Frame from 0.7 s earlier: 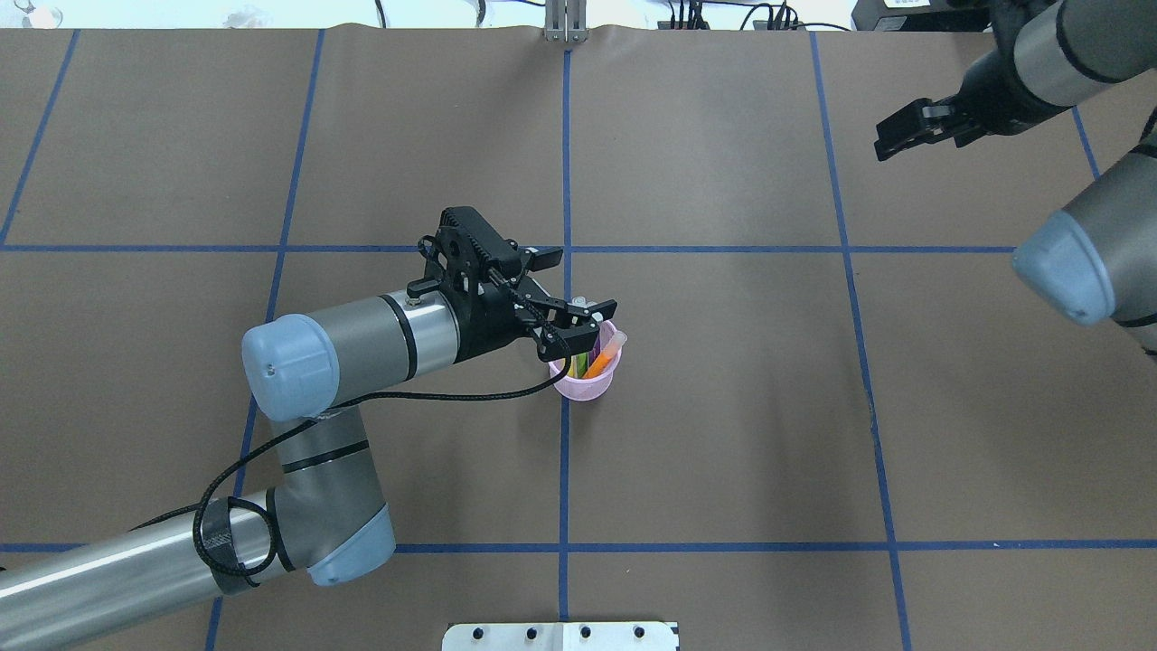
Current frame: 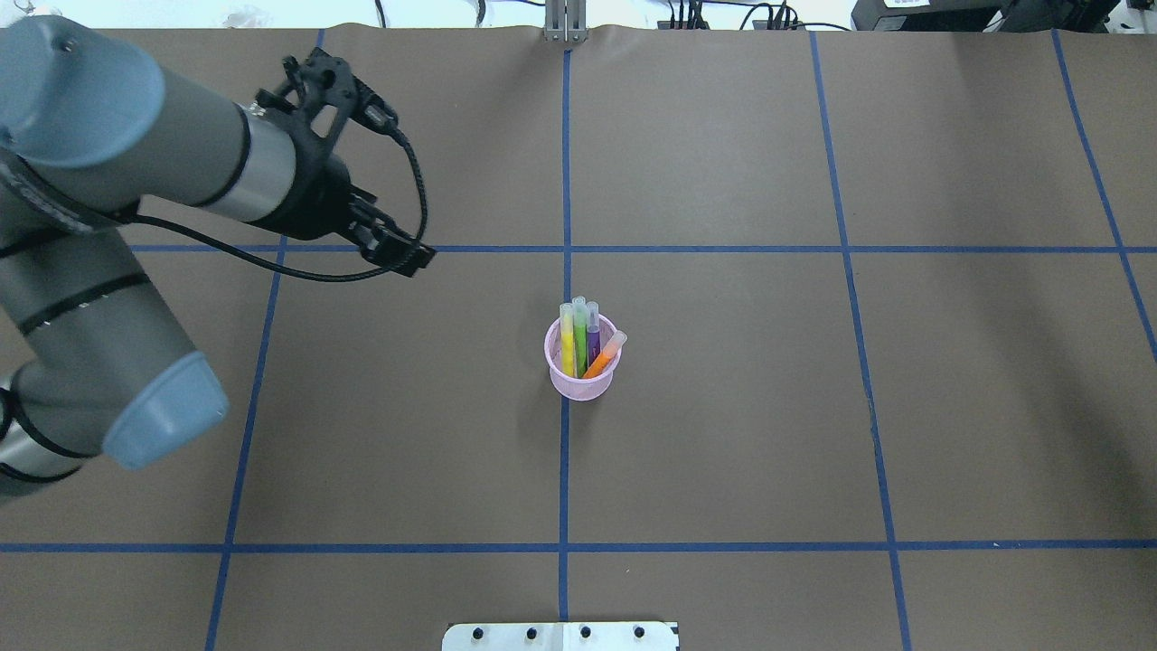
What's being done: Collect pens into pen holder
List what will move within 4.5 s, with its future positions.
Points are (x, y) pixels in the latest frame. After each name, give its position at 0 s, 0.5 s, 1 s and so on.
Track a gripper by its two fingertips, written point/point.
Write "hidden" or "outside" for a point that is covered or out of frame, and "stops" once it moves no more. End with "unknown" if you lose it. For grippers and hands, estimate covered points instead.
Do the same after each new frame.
robot's left gripper: (372, 207)/(425, 256) (126, 187)/(171, 235) outside outside outside outside outside outside stops

